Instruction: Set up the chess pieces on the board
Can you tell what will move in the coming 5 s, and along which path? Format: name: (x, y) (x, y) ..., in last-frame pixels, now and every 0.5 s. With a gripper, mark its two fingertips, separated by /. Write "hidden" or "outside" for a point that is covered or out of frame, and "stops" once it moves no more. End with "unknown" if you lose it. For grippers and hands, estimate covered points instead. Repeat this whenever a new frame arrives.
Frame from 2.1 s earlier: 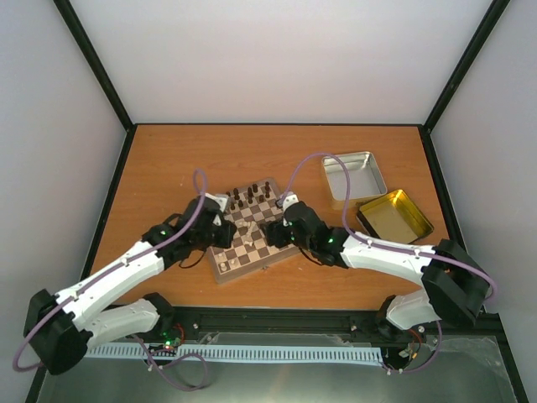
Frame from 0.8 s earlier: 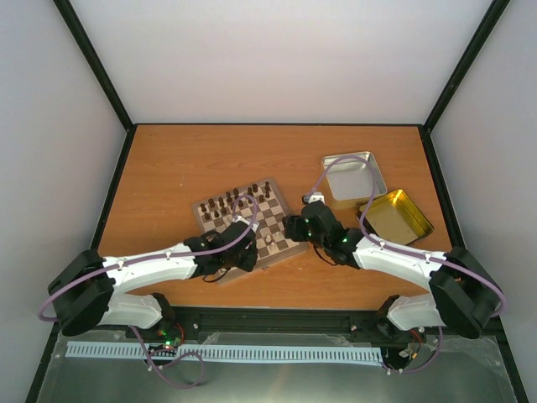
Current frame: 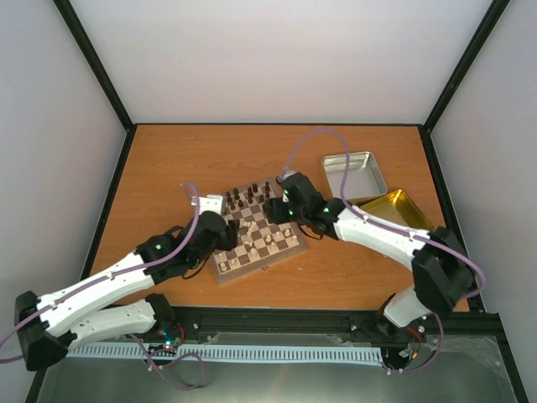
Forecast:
white chess piece: (243, 223) (243, 223) hidden hidden hidden hidden hidden hidden hidden hidden (245, 243)
robot's left gripper: (219, 220)/(239, 222) (183, 216)/(208, 216) (179, 217)/(205, 217) (179, 217)/(204, 217) (179, 218)/(205, 218) (198, 229)/(223, 228) (214, 233)/(236, 230) (232, 228)/(247, 220) (236, 224)/(245, 218) stops
robot's right gripper: (264, 207)/(284, 204) (246, 221)/(264, 216) (246, 230)/(260, 227) (245, 231)/(256, 230) (248, 228)/(253, 228) (244, 214)/(248, 213) (243, 225)/(247, 223) (244, 226)/(247, 224) (243, 229)/(246, 227) stops

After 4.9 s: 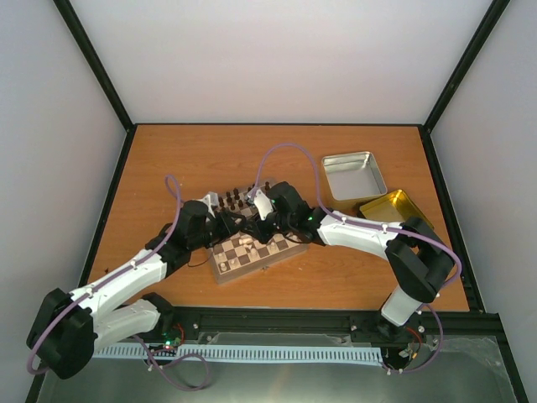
white chess piece: hidden hidden hidden (240, 205) (240, 205) hidden hidden hidden (269, 254) (266, 251) (264, 250)
robot's left gripper: (239, 223)/(245, 219) (240, 221)/(243, 219) (237, 210)/(239, 207) (237, 201)/(238, 198) (237, 203)/(238, 198) (195, 210)/(214, 200) (168, 213)/(197, 209) (156, 214)/(186, 209) stops
robot's right gripper: (240, 229)/(243, 227) (239, 231)/(246, 223) (244, 221)/(256, 216) (242, 209)/(245, 208) (244, 209)/(246, 209) (258, 206)/(262, 205) (276, 247)/(281, 245) (267, 252)/(272, 250) (266, 253)/(272, 250) (262, 249)/(267, 247) (259, 249)/(266, 246)

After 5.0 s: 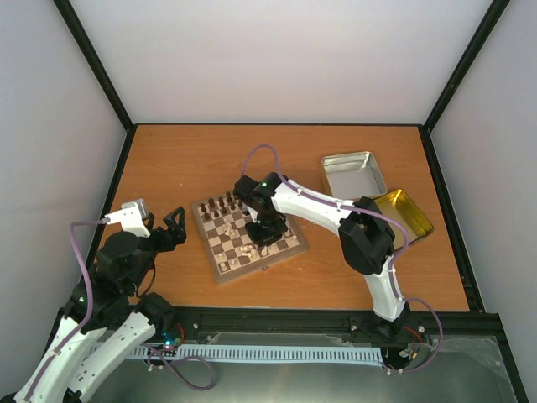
robot's left gripper: (153, 215)/(182, 209) (153, 215)/(182, 209) (151, 215)/(180, 208) (151, 215)/(180, 208) (151, 215)/(180, 208) (150, 215)/(180, 208) (153, 215)/(183, 208) (167, 217)/(196, 211) (161, 216)/(191, 209) stops
robot's right gripper: (259, 249)/(266, 246) (250, 235)/(262, 231) (227, 228)/(240, 223) (224, 227)/(232, 224) (222, 230)/(230, 228) (225, 227)/(229, 226) (232, 227)/(235, 226) (230, 224)/(233, 222) (224, 242)/(226, 240) (226, 247)/(229, 244) (224, 250)/(228, 247)

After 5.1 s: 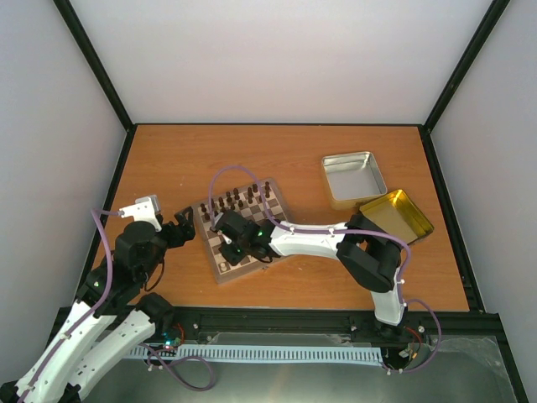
tall white chess piece: hidden hidden hidden hidden hidden hidden hidden (244, 221) (246, 224) (246, 225) (260, 229)
robot's left gripper: (161, 216)/(191, 208) (161, 216)/(191, 208) (156, 217)/(185, 208) (150, 217)/(179, 208) (150, 217)/(179, 208) (151, 217)/(180, 208) (167, 216)/(197, 209) (220, 216)/(238, 212) (235, 216)/(242, 214) (239, 217)/(240, 216) (207, 205)/(210, 204)
robot's right gripper: (224, 251)/(228, 247) (224, 250)/(232, 242) (215, 223)/(224, 218) (229, 227)/(235, 224) (233, 228)/(237, 225) (236, 229)/(239, 227) (245, 230)/(247, 228) (250, 231)/(253, 228) (250, 232)/(252, 230) (250, 233)/(252, 230) (256, 235)/(259, 233)

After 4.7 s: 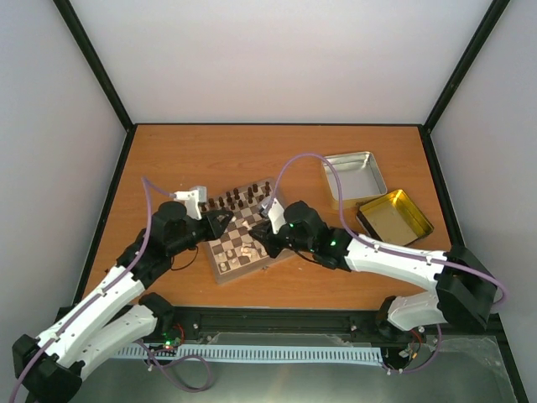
tall white chess piece: (247, 226) (273, 233) hidden hidden hidden hidden hidden hidden hidden hidden hidden
robot's left gripper: (230, 214)/(232, 214) (192, 202)/(195, 202) (191, 207)/(194, 207) stops
robot's right gripper: (250, 232)/(252, 230) (278, 239)/(281, 238) (290, 254)/(293, 252) (288, 253)/(292, 251) (287, 251)/(291, 249) (286, 251)/(291, 249) (286, 252)/(291, 250) (282, 251)/(291, 247) (282, 250)/(289, 248) (280, 242)/(284, 241) (256, 249)/(259, 246)

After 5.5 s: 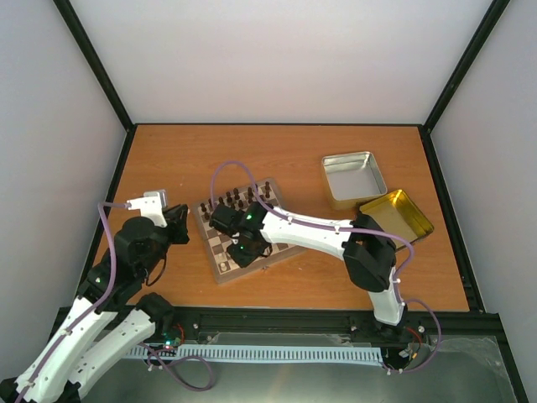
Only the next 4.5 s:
robot's left gripper: (182, 207)/(185, 206) (181, 207)/(184, 206) (181, 207)/(184, 206) (187, 207)/(190, 207) (237, 210)/(239, 210) (243, 219)/(246, 219) (240, 222)/(243, 222) (238, 222)/(244, 223) (235, 215)/(252, 217) (234, 231)/(245, 233)
robot's right gripper: (244, 259)/(248, 256) (241, 260)/(245, 257) (237, 258)/(243, 253) (249, 234)/(257, 230) (290, 221)/(300, 220) (294, 223)/(303, 222) (295, 224)/(305, 223) (296, 225)/(305, 224) (297, 226)/(306, 225) (299, 228)/(308, 227)

